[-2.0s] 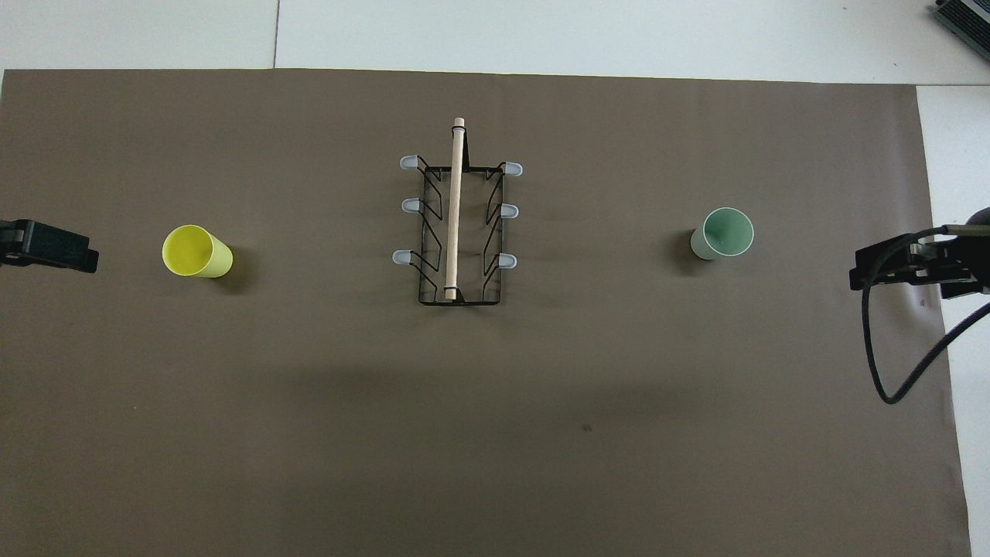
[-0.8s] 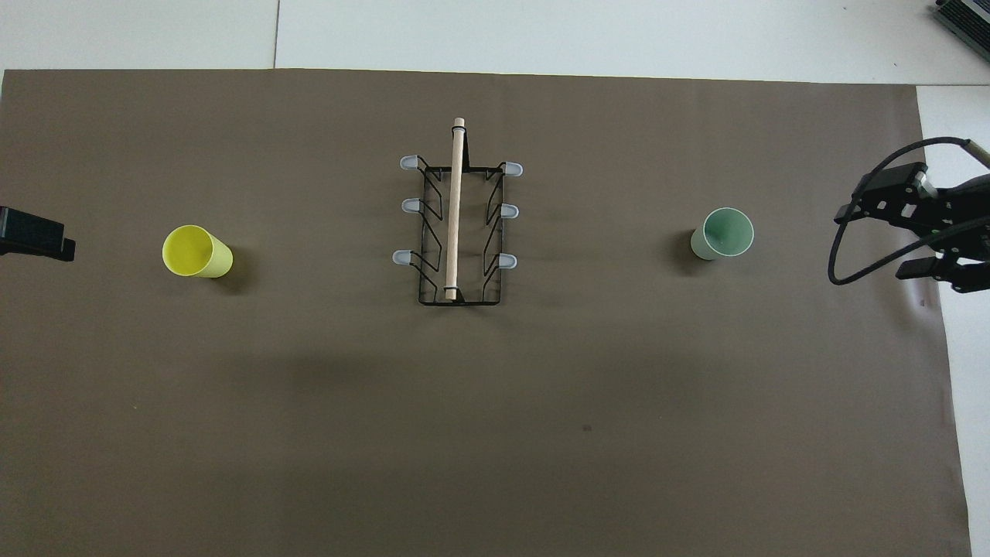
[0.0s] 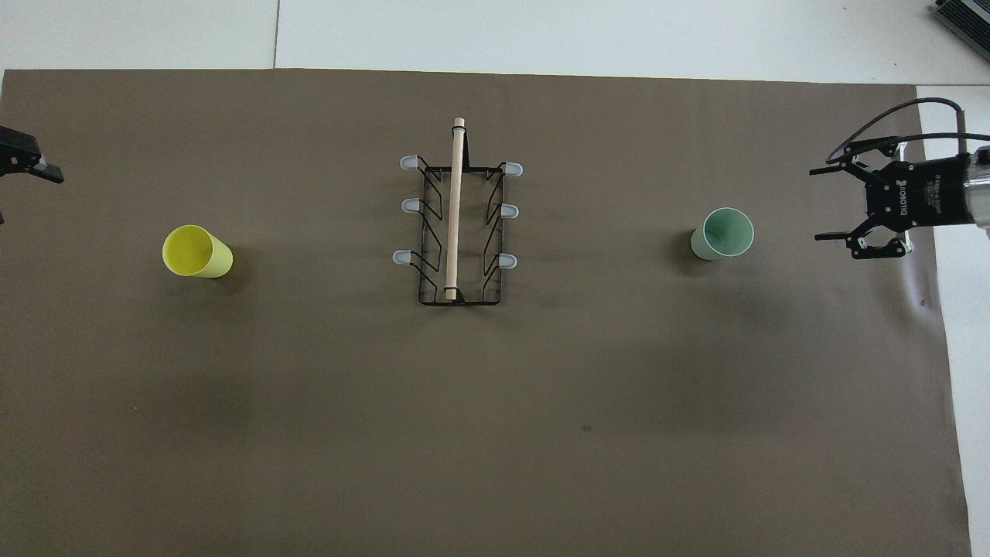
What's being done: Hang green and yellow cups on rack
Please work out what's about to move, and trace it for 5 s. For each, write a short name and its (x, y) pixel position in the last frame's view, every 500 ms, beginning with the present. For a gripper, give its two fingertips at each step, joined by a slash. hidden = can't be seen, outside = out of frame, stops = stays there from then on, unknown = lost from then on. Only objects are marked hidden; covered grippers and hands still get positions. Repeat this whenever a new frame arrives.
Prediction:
yellow cup: (196, 252) (196, 252) (196, 252) (196, 252) (196, 252) (196, 252) (197, 248) (199, 246) (202, 248) (198, 239) (186, 217)
pale green cup: (722, 234) (722, 234) (722, 234) (722, 234) (722, 234) (722, 234) (721, 226) (718, 211) (705, 198) (678, 185) (621, 165)
robot's left gripper: (61, 171)/(11, 219) (93, 170)/(69, 229) (112, 181)/(112, 239) (137, 214)/(154, 265) (152, 244)/(180, 287) (167, 249)/(200, 289) (170, 234)/(210, 268) (180, 234)/(219, 268) (197, 235)/(236, 269) (203, 230)/(239, 262) (186, 203)/(219, 228)
robot's right gripper: (808, 232)/(807, 171) (776, 256)/(777, 202) (748, 260)/(750, 207) (733, 268)/(736, 215) (710, 256)/(716, 204) (708, 259)/(714, 207) (704, 250)/(708, 211) (703, 230)/(701, 192) (700, 206)/(685, 183) (680, 184)/(660, 181) (635, 148)/(614, 167)

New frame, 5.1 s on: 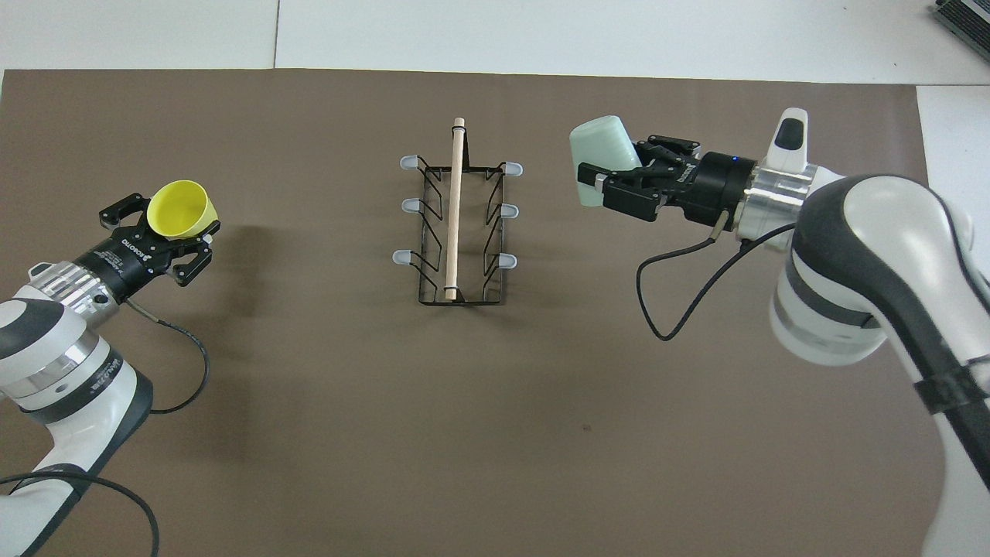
yellow cup: (183, 210) (171, 211) (160, 218) (151, 202) (201, 215) (223, 223) hidden (231, 190) (280, 219) (325, 241) (358, 252)
pale green cup: (605, 159) (571, 191) (547, 233) (529, 246) (522, 248) (517, 248) (511, 249) (508, 245) (507, 246) (506, 254) (504, 263)
robot's left gripper: (179, 193)/(214, 219) (159, 184)/(191, 221) (155, 188)/(176, 231) (146, 165)/(151, 215) (193, 177)/(179, 225) (231, 183)/(209, 229) (238, 161)/(216, 208) (260, 170)/(238, 219) (302, 203)/(281, 250) (338, 222)/(317, 266) (364, 227)/(345, 268)
robot's right gripper: (605, 149)/(582, 171) (559, 183)/(532, 212) (549, 214)/(519, 246) (530, 228)/(500, 260) (525, 229)/(496, 261) (520, 229)/(491, 262) (513, 227)/(485, 261) (511, 221)/(483, 255) (510, 226)/(483, 259) (521, 220)/(484, 265) (536, 211)/(496, 255)

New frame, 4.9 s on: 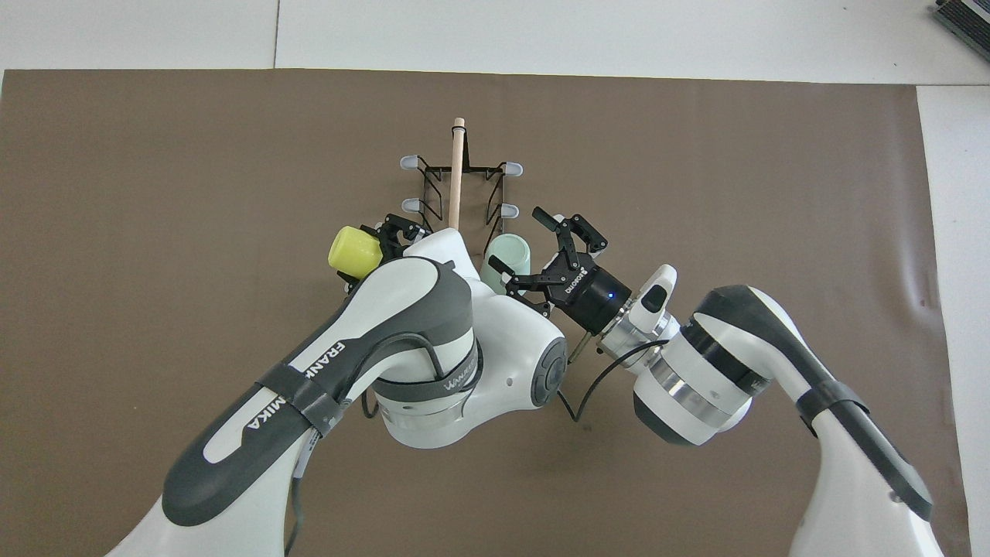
yellow cup: (357, 252) (363, 251) (387, 255) (399, 259) (402, 261) (404, 260) hidden (408, 263) stops
robot's left gripper: (363, 229)/(343, 270) (378, 227)/(357, 268) (397, 231)/(375, 269) (408, 224)/(376, 279) (414, 218)/(380, 274) (378, 224)/(334, 277) (309, 225)/(246, 262) (209, 243)/(138, 261) (141, 248)/(68, 254) (108, 220)/(22, 223) (120, 233)/(28, 231)
robot's right gripper: (531, 213)/(492, 258) (591, 187)/(549, 234) (667, 171)/(632, 225) (745, 162)/(717, 219) (809, 153)/(772, 201) (844, 165)/(780, 191) (858, 219)/(784, 222) (935, 273)/(848, 266) (942, 276)/(858, 265) (942, 275)/(858, 266) (932, 275)/(848, 267)

